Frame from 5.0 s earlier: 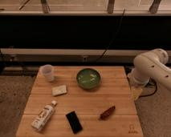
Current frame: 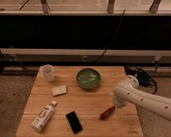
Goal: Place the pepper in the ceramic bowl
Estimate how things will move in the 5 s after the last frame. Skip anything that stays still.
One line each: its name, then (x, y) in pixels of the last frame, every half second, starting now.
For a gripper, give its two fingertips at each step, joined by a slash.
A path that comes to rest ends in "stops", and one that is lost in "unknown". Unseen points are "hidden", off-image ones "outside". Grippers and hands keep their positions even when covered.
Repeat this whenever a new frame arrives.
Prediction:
dark red pepper: (107, 113) (107, 113) (107, 113) (107, 113) (107, 113) (107, 113) (107, 112) (106, 111) (106, 110) (105, 109) (105, 108)
robot's right gripper: (118, 117)/(109, 99) (117, 117)/(109, 99) (116, 116)/(109, 98) (116, 116)/(108, 98) (116, 115)/(108, 98) (116, 115)/(108, 97) (113, 117)/(105, 100) (112, 118)/(103, 102) (111, 118)/(103, 104) (108, 114)/(105, 110) (107, 111)/(107, 109)

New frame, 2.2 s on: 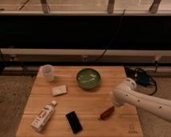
dark red pepper: (107, 113) (107, 112) (107, 111) (106, 111) (106, 110) (105, 109) (105, 107) (103, 104) (102, 101) (101, 98) (100, 95)
robot's right gripper: (116, 115)/(109, 97) (115, 116)/(107, 98) (113, 117)/(104, 101) (112, 119)/(103, 102) (110, 117)/(104, 107) (107, 112)/(106, 111) (107, 108)/(106, 107) (107, 103)/(106, 102) (106, 97)/(106, 97) (105, 90)/(104, 89) (102, 85)/(101, 84)

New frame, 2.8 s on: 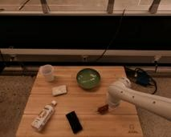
dark red pepper: (105, 108) (104, 106) (103, 103) (101, 100) (100, 97) (99, 94) (98, 91) (96, 88) (95, 85) (94, 82) (93, 79)
robot's right gripper: (107, 111)/(107, 109) (107, 106)/(107, 105) (107, 99)/(106, 98) (105, 93)/(105, 92) (103, 87)/(102, 86) (100, 83)/(99, 82) (97, 81)/(97, 80) (96, 81)/(96, 80) stops

